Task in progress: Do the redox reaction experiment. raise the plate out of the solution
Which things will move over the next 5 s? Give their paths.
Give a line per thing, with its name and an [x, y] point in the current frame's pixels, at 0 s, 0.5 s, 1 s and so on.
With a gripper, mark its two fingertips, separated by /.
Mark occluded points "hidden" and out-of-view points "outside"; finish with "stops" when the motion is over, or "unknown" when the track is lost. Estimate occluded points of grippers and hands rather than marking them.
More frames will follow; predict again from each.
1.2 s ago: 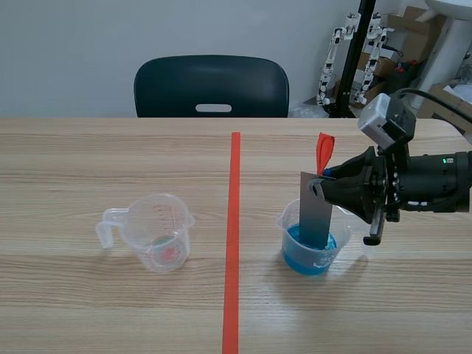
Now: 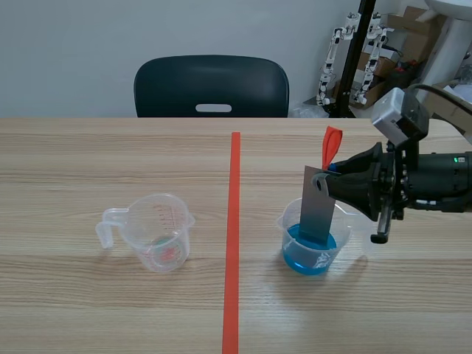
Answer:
metal plate with red ribbon: [319, 207] [338, 191] [356, 156] [377, 122] [393, 94] [390, 98] [387, 101] [387, 96] [387, 92] stops
robot's left gripper: outside outside outside outside outside [81, 239]/[106, 281] [190, 187]/[193, 193] [266, 168]/[266, 168] [270, 194]/[270, 194] [273, 183]/[273, 183] [279, 154]/[279, 154]
robot's right gripper: [321, 180]/[322, 180] [348, 161]/[348, 160] [376, 117]/[376, 116] [406, 70]/[406, 70] [416, 37]/[416, 36] [416, 32]/[416, 32] [401, 54]/[401, 54] [402, 41]/[402, 41] stops

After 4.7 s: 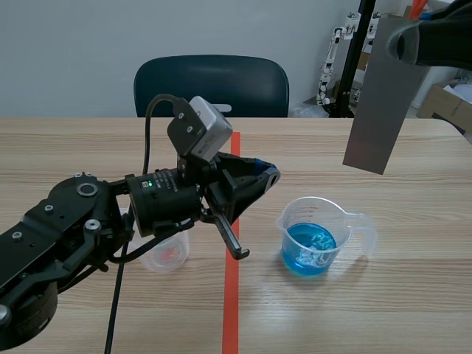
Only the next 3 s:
robot's left gripper: [275, 173]/[275, 173] [284, 153]/[284, 153] stops

